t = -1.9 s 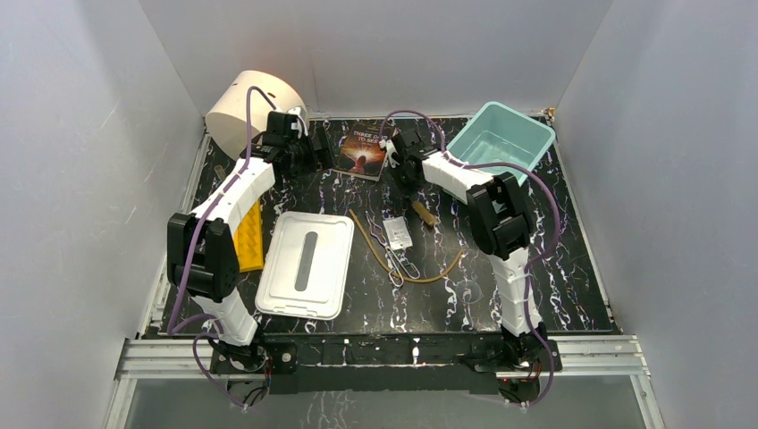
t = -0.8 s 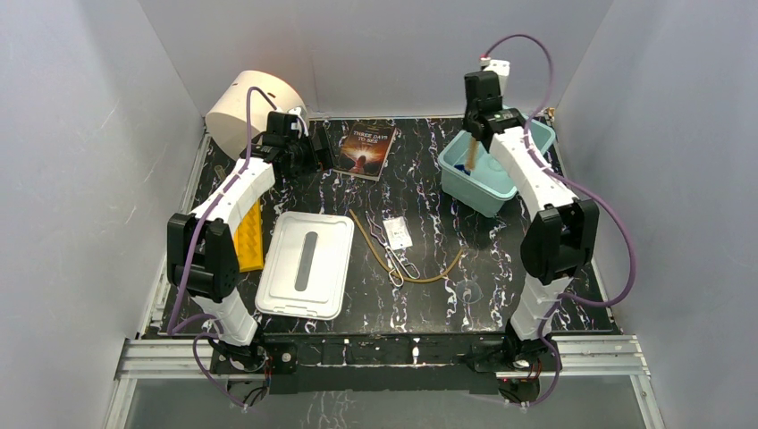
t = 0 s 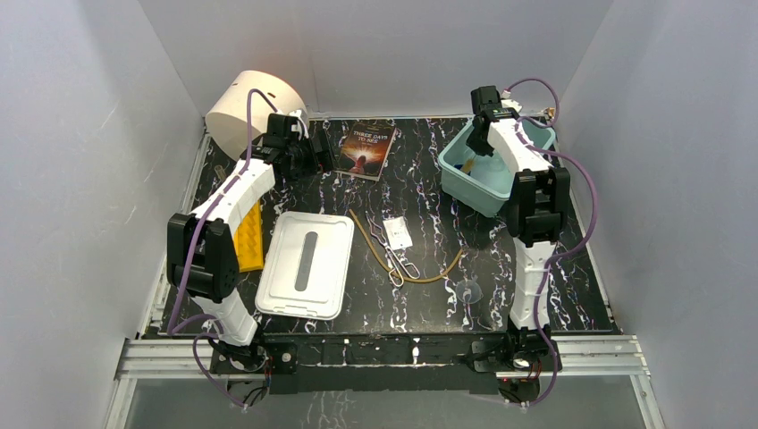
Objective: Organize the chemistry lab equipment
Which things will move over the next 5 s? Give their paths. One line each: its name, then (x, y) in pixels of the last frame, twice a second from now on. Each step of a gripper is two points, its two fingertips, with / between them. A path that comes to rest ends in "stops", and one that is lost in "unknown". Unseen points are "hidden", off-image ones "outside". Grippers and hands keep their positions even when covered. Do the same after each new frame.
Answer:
test tube brush: (471, 161) (476, 166) (481, 175) (473, 173) (473, 173) (473, 173) (473, 173) (473, 173) (473, 173) (473, 173) hidden
metal crucible tongs: (394, 252) (394, 252) (394, 252) (394, 252) (394, 252) (394, 252) (394, 252) (394, 252) (394, 252) (394, 251) (397, 232)
teal plastic bin: (496, 158) (496, 158) (493, 156) (479, 151) stops
robot's left gripper: (309, 176)/(339, 167) (309, 176)/(339, 167) (309, 175)/(339, 167) (309, 176)/(339, 167) (311, 180)/(340, 168) (305, 190)/(331, 176) (295, 193)/(321, 178) (296, 192)/(323, 177) (297, 192)/(323, 176) (306, 192)/(332, 177) (345, 192)/(366, 182)
robot's right gripper: (479, 153)/(479, 153) (476, 149)/(480, 151) (464, 148)/(470, 151) (448, 140)/(458, 143) (437, 142)/(457, 142) (377, 230)/(395, 220) (363, 215)/(376, 210) (364, 212)/(372, 209) (366, 215)/(370, 214) (372, 210)/(372, 210) (386, 179)/(386, 179)

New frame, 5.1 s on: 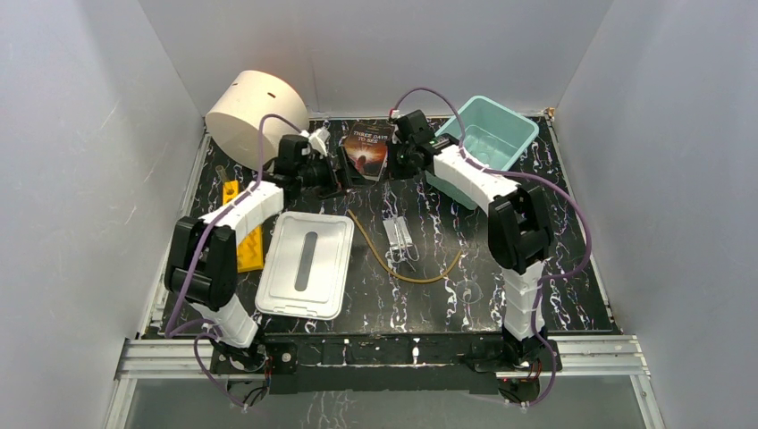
metal crucible tongs: (398, 228) (392, 214) (384, 216) (377, 213) (380, 185) (383, 178) (386, 170) (424, 144) (457, 144) (463, 153) (458, 153)
robot's left gripper: (347, 193)/(369, 184) (378, 205)/(392, 196) (390, 195)/(394, 191) (389, 197)/(390, 196) (380, 162)/(381, 161) (380, 153)/(381, 153) (380, 151)/(384, 147) (357, 151)/(374, 139) (344, 158)/(365, 147) (340, 172)/(362, 161) (338, 169)/(361, 159)
robot's right gripper: (386, 179)/(386, 179) (389, 175)/(389, 175) (387, 174)/(387, 174) (383, 168)/(398, 172) (380, 180)/(397, 182) (370, 183)/(379, 185) (367, 180)/(369, 180) (391, 155)/(393, 156) (453, 100)/(456, 101) (466, 133)/(469, 134) (461, 142)/(463, 143)

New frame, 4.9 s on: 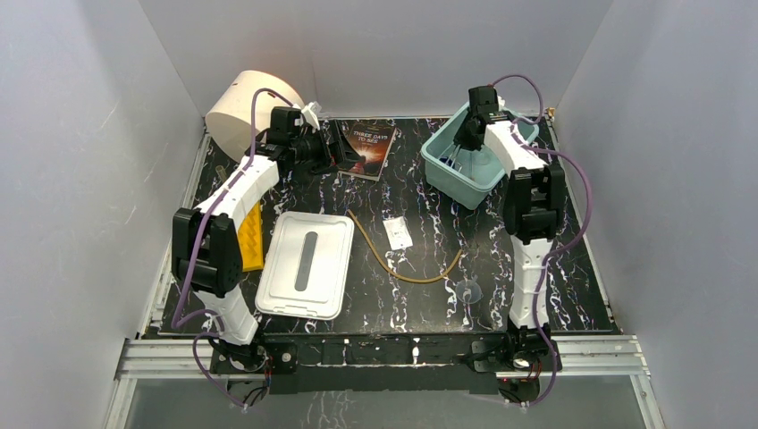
robot's left gripper: (337, 169)/(361, 159) (338, 170)/(361, 159) (336, 169)/(360, 158) (326, 169)/(352, 159) (316, 175)/(344, 164) (360, 200)/(379, 189) (371, 221)/(387, 212) (377, 233)/(392, 226) (390, 239)/(401, 233) (392, 238)/(401, 231) (394, 236)/(396, 235)
robot's right gripper: (458, 144)/(460, 145) (457, 145)/(462, 148) (458, 140)/(464, 144) (438, 133)/(457, 136) (390, 214)/(411, 206) (405, 227)/(418, 224) (409, 230)/(422, 228) (408, 229)/(422, 228) (409, 229)/(420, 229) (402, 234)/(410, 234) (399, 238)/(405, 238)

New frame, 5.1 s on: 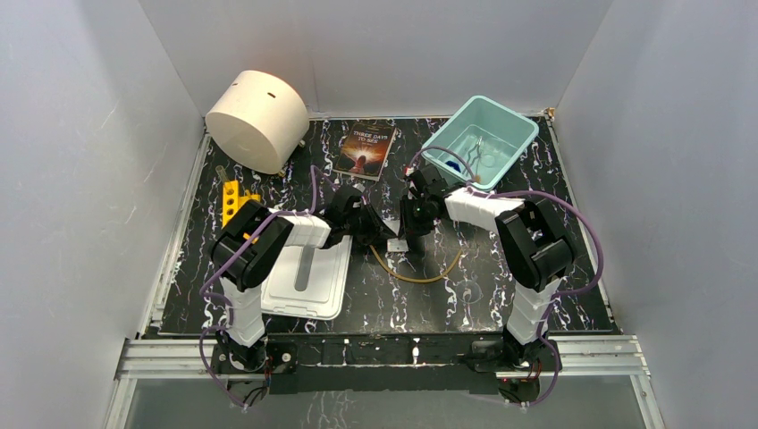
small white plastic packet: (396, 235) (382, 217) (379, 168) (383, 153) (385, 145) (415, 130) (476, 133) (463, 161) (464, 157) (460, 152) (457, 150)
robot's left gripper: (394, 236)/(396, 235) (382, 217)/(383, 216) (383, 167)/(384, 167) (385, 151)/(386, 151) (379, 148)/(387, 148) (353, 147)/(372, 144) (343, 152)/(366, 150) (339, 156)/(363, 154) stops
robot's right gripper: (399, 238)/(405, 238) (402, 225)/(415, 225) (386, 165)/(405, 168) (384, 141)/(391, 142) (387, 138)/(387, 138) (425, 116)/(425, 116) (472, 141)/(472, 141) (458, 154)/(458, 154) (462, 150)/(462, 150) (462, 147)/(475, 153) (452, 135)/(471, 139)

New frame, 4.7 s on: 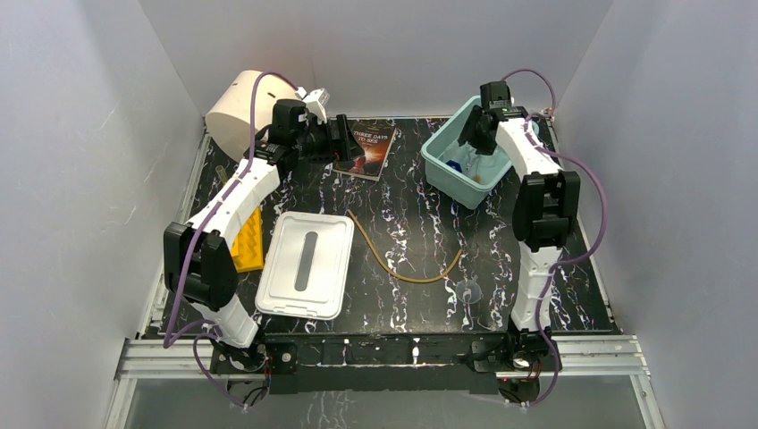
clear plastic funnel: (469, 290) (469, 290) (469, 290) (469, 290) (469, 290) (469, 290) (477, 258) (489, 213) (480, 180) (471, 173) (469, 178)
robot's left gripper: (338, 154)/(363, 151) (332, 154)/(359, 151) (332, 155)/(358, 150) (333, 159)/(359, 154) (333, 163)/(359, 157) (332, 165)/(359, 160) stops
robot's right gripper: (461, 145)/(476, 151) (453, 142)/(474, 146) (462, 233)/(484, 237) (465, 274)/(485, 278) (471, 275)/(481, 276) (475, 279)/(475, 279) (482, 246)/(482, 246) (507, 185)/(508, 185) (486, 153)/(486, 153) (475, 164)/(476, 164) (476, 175)/(478, 175)

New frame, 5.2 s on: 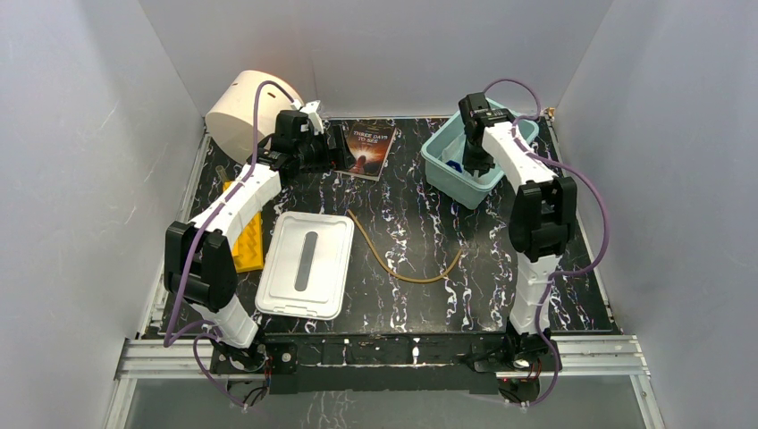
amber rubber tubing: (400, 262) (400, 262) (400, 262) (400, 262) (400, 262) (400, 262) (400, 260) (396, 241) (389, 161) (444, 89) (466, 109)
robot's left gripper: (327, 164)/(355, 161) (326, 165)/(354, 162) (321, 164)/(350, 160) (299, 168)/(331, 159) (294, 165)/(327, 155) (296, 165)/(329, 156) (296, 165)/(329, 156) (288, 148)/(321, 138) (282, 147)/(315, 136) (287, 146)/(319, 134) (289, 147)/(321, 136)
robot's right gripper: (476, 174)/(479, 175) (472, 162)/(483, 164) (428, 141)/(446, 139) (387, 236)/(401, 224) (380, 268)/(391, 252) (385, 273)/(391, 264) (388, 266)/(388, 266) (378, 231)/(378, 231) (384, 151)/(384, 151) (427, 65)/(427, 65) (457, 84)/(457, 84)

